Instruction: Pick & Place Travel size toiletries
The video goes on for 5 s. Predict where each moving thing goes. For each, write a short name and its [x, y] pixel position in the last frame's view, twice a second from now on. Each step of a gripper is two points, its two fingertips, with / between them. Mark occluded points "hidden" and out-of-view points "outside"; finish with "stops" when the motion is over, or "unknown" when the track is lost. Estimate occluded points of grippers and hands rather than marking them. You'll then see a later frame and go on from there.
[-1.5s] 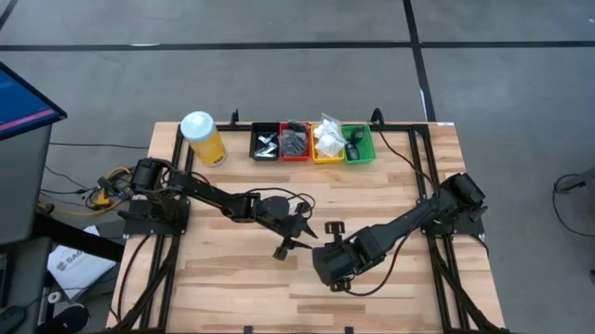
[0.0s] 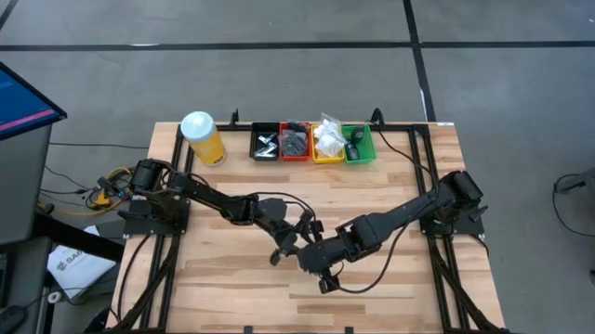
dark toiletry packet in clear plastic: hidden hidden hidden hidden [318, 217] [298, 171] [296, 155] [294, 139] stops
robot's left gripper: [318, 250]/[312, 258] [317, 252]/[313, 258] [314, 255]/[314, 255] [315, 252]/[315, 252] [316, 215]/[316, 216] [292, 173]/[292, 173] [281, 153]/[281, 153] [285, 139]/[285, 139] [289, 141]/[289, 141] stops
robot's right gripper: [304, 263]/[304, 263] [305, 264]/[305, 264] [305, 264]/[305, 264] [311, 260]/[309, 250] [321, 231]/[321, 221] [330, 216]/[333, 208] [339, 210]/[341, 205] [344, 197]/[347, 193] [345, 193]/[347, 189] stops

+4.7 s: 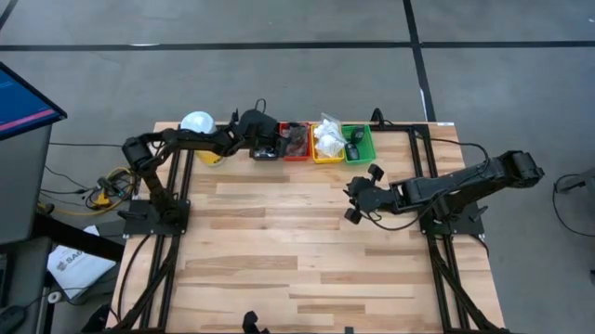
robot's left gripper: [290, 141]/[291, 141] [289, 139]/[292, 141] [288, 136]/[292, 141] [272, 159]/[274, 166] [257, 173]/[258, 181] [250, 177]/[251, 185] [243, 184]/[244, 192] [239, 183]/[239, 191] [228, 176]/[228, 185] [235, 180]/[235, 188] [240, 184]/[241, 192]
robot's right gripper: [344, 190]/[346, 186] [344, 190]/[346, 186] [344, 192]/[346, 188] [343, 192]/[346, 188] [346, 190]/[348, 186] [352, 188]/[353, 183] [361, 190]/[362, 186] [368, 191]/[369, 187] [377, 186]/[378, 182] stops

